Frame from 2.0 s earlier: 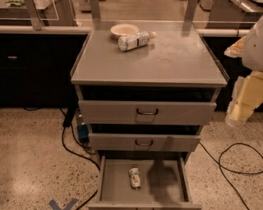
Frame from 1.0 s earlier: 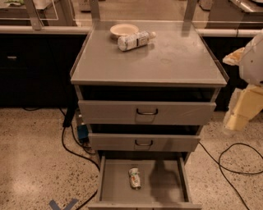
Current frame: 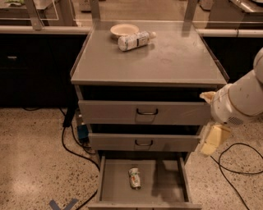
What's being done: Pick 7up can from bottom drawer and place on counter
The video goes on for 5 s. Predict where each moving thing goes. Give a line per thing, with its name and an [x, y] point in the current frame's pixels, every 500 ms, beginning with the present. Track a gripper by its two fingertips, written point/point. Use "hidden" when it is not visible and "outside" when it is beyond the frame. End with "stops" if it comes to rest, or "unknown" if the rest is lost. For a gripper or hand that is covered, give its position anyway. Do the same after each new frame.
robot gripper: [203, 154]/[201, 96] [197, 162]/[194, 106] [189, 169]/[189, 115] [179, 178]/[181, 127] [170, 183]/[174, 135] [164, 188]/[169, 142] [162, 188]/[168, 143] [157, 188]/[163, 146] [149, 190]/[159, 152] [143, 194]/[154, 158] [140, 195]/[151, 161]

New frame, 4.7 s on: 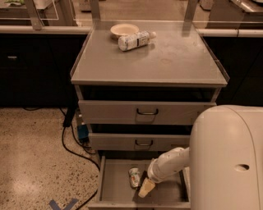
robot gripper: [141, 196]/[152, 160] [139, 195]/[150, 162] [135, 194]/[145, 162] [130, 193]/[140, 163] [127, 193]/[138, 164] [125, 193]/[137, 164] [123, 192]/[135, 164] [121, 190]/[133, 164] [121, 187]/[131, 166] [123, 183]/[130, 168] [124, 180]/[128, 171]

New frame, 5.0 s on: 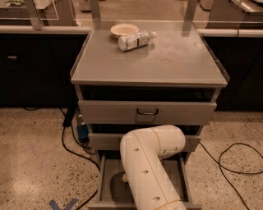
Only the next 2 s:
robot gripper: [124, 180]/[128, 171] [124, 180]/[128, 171] [125, 180]/[128, 171] [122, 182]/[129, 168] [118, 186]/[131, 163]

